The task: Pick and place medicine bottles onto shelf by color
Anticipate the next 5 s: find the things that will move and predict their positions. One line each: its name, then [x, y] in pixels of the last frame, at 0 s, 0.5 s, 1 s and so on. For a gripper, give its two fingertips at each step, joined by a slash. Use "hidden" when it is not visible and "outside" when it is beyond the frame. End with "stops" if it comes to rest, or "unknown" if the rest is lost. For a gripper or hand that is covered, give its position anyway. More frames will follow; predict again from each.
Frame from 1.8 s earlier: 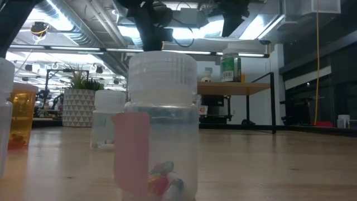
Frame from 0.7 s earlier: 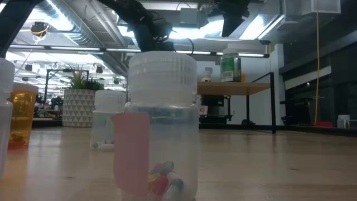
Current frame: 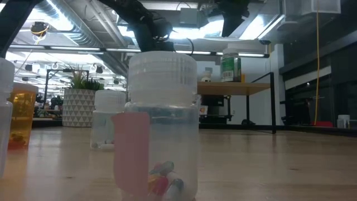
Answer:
robot's left gripper: [163, 83]/[163, 82] [154, 69]/[154, 71] [157, 51]/[152, 56] [158, 43]/[150, 47] [159, 48]/[150, 50] [164, 60]/[154, 61] [166, 60]/[155, 61] [167, 60]/[155, 62] [171, 53]/[159, 57] [170, 43]/[160, 49] [143, 15]/[143, 24]
robot's right gripper: [223, 38]/[226, 37] [223, 38]/[227, 38] [224, 38]/[227, 38] [234, 39]/[237, 39] [260, 20]/[265, 19] [263, 16]/[268, 16] [263, 16]/[268, 16] [263, 16]/[268, 16] [263, 16]/[268, 16] [263, 16]/[268, 16] [261, 15]/[265, 16]

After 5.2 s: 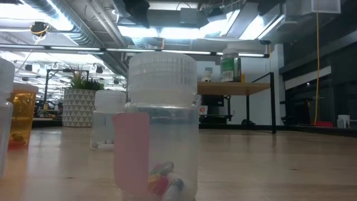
large bottle with green label: [231, 65] [231, 65] [228, 65] [224, 67] [220, 69] stops
robot's left gripper: [145, 24]/[148, 27] [132, 38]/[136, 41] [126, 41]/[131, 44] [128, 41]/[132, 43] [128, 42]/[132, 44] [127, 43]/[131, 45] [126, 43]/[130, 45] [136, 34]/[135, 24] outside outside outside
robot's right gripper: [258, 12]/[260, 17] [242, 57]/[248, 58] [228, 60]/[236, 61] [227, 65]/[236, 65] [222, 65]/[230, 65] [213, 42]/[219, 48] [189, 22]/[193, 36] outside outside outside outside/[180, 20]

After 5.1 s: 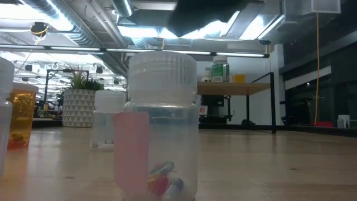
clear bottle with pink label: [160, 129] [160, 129] [160, 129] [160, 128] [172, 114] [211, 76] [230, 32] [228, 63] [228, 73] stops
robot's left gripper: outside [22, 5]/outside outside outside outside outside [32, 3]/outside [48, 8]/outside [48, 8]/outside [48, 8]/outside [18, 47]/outside
robot's right gripper: outside/[180, 29] outside/[152, 8] [154, 29]/[143, 61] [163, 69]/[148, 86] [152, 95]/[154, 97] [211, 51]/[213, 50] [231, 22]/[236, 22] [223, 60]/[228, 60] [221, 68]/[229, 68] [210, 50]/[218, 53] outside/[210, 12]

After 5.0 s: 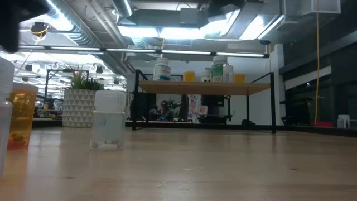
amber pill bottle: [20, 116] [20, 116] [20, 116] [20, 116] [23, 105] [26, 94] [93, 59] [159, 29] [157, 45] [155, 60] [156, 68]
robot's left gripper: [18, 47]/outside [35, 69]/[3, 59] [40, 72]/[6, 58] [38, 93]/[7, 91] [37, 95]/[11, 93] [34, 87]/[13, 85] [117, 27]/[111, 21] [164, 21]/[164, 17] [158, 39]/[160, 37] [155, 56]/[156, 55] [157, 69]/[157, 69]
robot's right gripper: outside/[210, 12] outside outside outside outside outside outside outside outside outside outside

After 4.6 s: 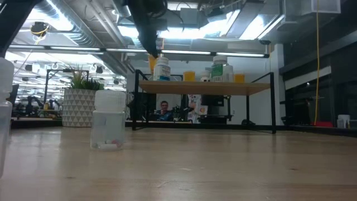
amber pill bottle: [155, 63] [156, 69] [161, 74] [170, 78] stops
robot's left gripper: [155, 58]/[156, 58] [157, 71]/[157, 70] [158, 71]/[159, 71] [159, 71]/[159, 70] [159, 71]/[159, 71] [162, 56]/[163, 56] [159, 54]/[159, 54] [150, 51]/[148, 47] [153, 43]/[150, 38] [163, 46]/[163, 45] [164, 63]/[164, 63]

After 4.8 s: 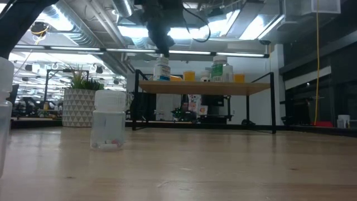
robot's left gripper: [167, 57]/[167, 57] [162, 66]/[162, 66] [158, 69]/[158, 69] [151, 72]/[151, 72] [142, 61]/[142, 61] [142, 42]/[142, 42] [136, 24]/[136, 24] [135, 34]/[135, 34] [139, 38]/[139, 38] [170, 47]/[170, 47] [179, 72]/[180, 73]
robot's right gripper: outside outside outside outside outside outside outside/[195, 6] [184, 32]/[191, 32] [188, 43]/[194, 45] [214, 29]/[221, 28] [256, 20]/[264, 19]

